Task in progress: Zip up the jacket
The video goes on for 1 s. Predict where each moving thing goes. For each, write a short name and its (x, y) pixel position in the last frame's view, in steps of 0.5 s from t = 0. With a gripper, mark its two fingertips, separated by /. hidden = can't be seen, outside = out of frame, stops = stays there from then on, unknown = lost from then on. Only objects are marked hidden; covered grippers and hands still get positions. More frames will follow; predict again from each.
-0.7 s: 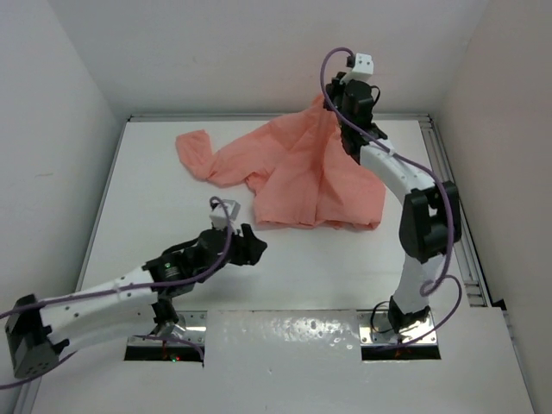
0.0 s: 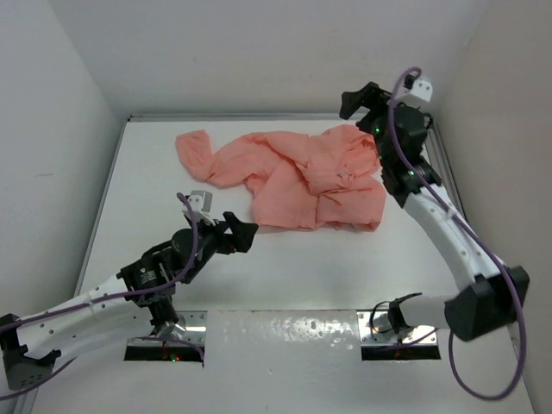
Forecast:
robot's left gripper: (229, 221)/(256, 224) (211, 218)/(238, 215) (203, 217)/(229, 213)
robot's right gripper: (346, 94)/(375, 105) (335, 202)/(352, 206) (342, 226)/(365, 228)

